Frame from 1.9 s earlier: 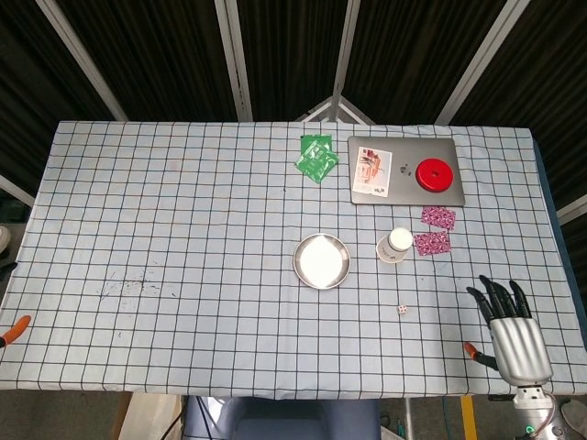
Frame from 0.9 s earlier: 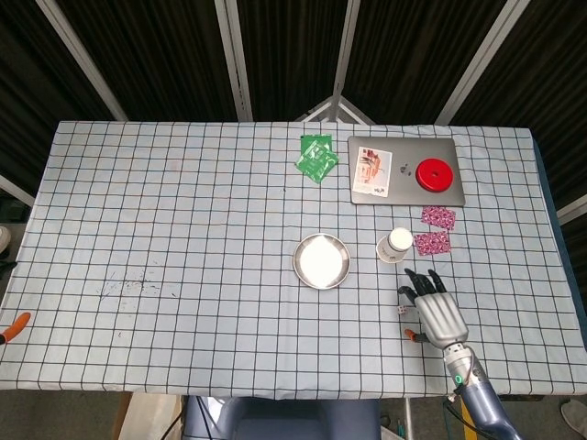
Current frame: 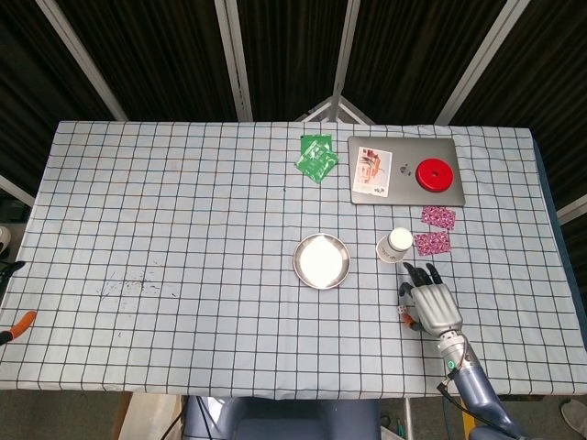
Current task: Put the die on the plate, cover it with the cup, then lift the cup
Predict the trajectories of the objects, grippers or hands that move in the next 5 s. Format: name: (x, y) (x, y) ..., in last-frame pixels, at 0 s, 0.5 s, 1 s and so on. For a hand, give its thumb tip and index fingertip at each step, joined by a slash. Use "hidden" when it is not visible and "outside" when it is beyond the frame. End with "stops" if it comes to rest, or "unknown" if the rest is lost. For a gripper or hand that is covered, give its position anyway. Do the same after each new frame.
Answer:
small white die: (402, 309) (402, 310) (402, 311) (402, 304) (388, 287) (336, 278) (312, 270) (316, 262) (326, 260) stops
left robot hand: (35, 313)/(25, 263) (36, 313)/(27, 264) (37, 312)/(28, 264) (35, 312)/(27, 264) (31, 312)/(22, 265) (23, 312)/(10, 264) (19, 312)/(5, 265) stops
right robot hand: (404, 314)/(401, 294) (403, 315)/(402, 300) (402, 316)/(402, 305) (402, 309)/(403, 298) (388, 292)/(388, 281) (336, 284)/(335, 273) (314, 276)/(311, 265) (316, 267)/(315, 256) (327, 264)/(326, 254) (327, 266)/(325, 256) (327, 267)/(318, 237)

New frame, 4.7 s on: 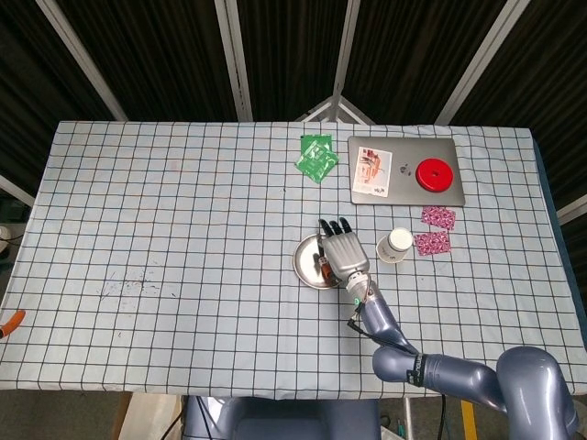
white paper cup: (394, 246) (394, 246) (394, 246) (394, 246) (394, 246) (394, 246) (394, 246) (395, 247) (388, 244) (356, 258) (327, 267)
left robot hand: (24, 311)/(7, 264) (21, 311)/(5, 264) (19, 311)/(2, 264) (21, 310)/(3, 263) (22, 310)/(5, 263) (24, 309)/(9, 263) (25, 309)/(15, 263) (27, 309)/(19, 263) (29, 309)/(21, 262) (22, 308)/(11, 263) (13, 308)/(2, 263)
right robot hand: (324, 265)/(321, 255) (328, 268)/(316, 225) (364, 246)/(354, 193) (391, 251)/(381, 199) (405, 258)/(393, 211) (402, 258)/(393, 218) (399, 256)/(393, 225) (400, 256)/(396, 229) (395, 253)/(390, 227) (364, 267)/(355, 240) (334, 277)/(322, 247)

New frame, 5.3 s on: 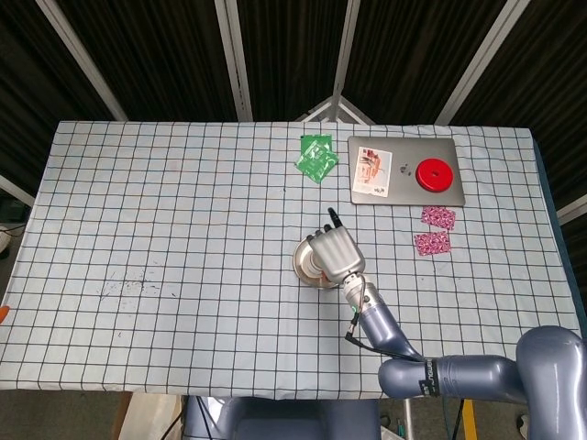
white paper cup: (317, 262) (317, 259) (321, 250) (336, 249) (319, 263) (303, 256) (317, 249) (319, 255) (312, 257) (317, 247) (311, 263)
round metal plate: (322, 261) (322, 261) (322, 258) (329, 253) (323, 259) (309, 259) (317, 256) (320, 259) (316, 261) (317, 258) (314, 267)
right robot hand: (324, 274)/(310, 243) (322, 270)/(308, 237) (327, 259)/(314, 228) (342, 260)/(328, 228) (324, 273)/(307, 245) (305, 266)/(293, 241) (320, 259)/(311, 234) (323, 265)/(313, 241) (314, 266)/(305, 243) (321, 257)/(313, 234) (315, 274)/(304, 251)

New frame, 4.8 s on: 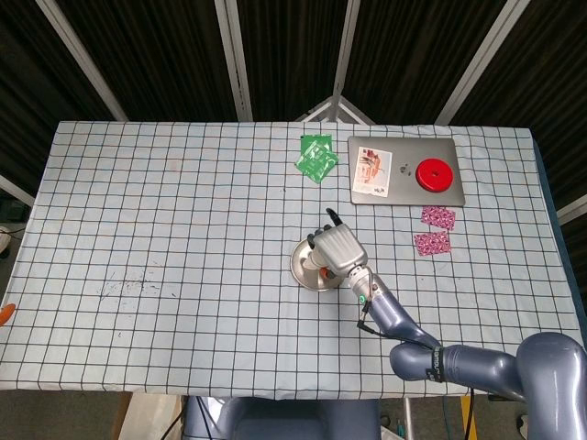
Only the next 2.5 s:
white paper cup: (318, 258) (301, 269) (297, 257) (319, 247) (370, 223) (393, 223)
round metal plate: (319, 263) (305, 274) (302, 269) stops
right robot hand: (323, 269)/(312, 247) (303, 281)/(293, 258) (297, 268)/(291, 247) (319, 258)/(314, 236) (368, 235)/(365, 212) (392, 234)/(389, 212)

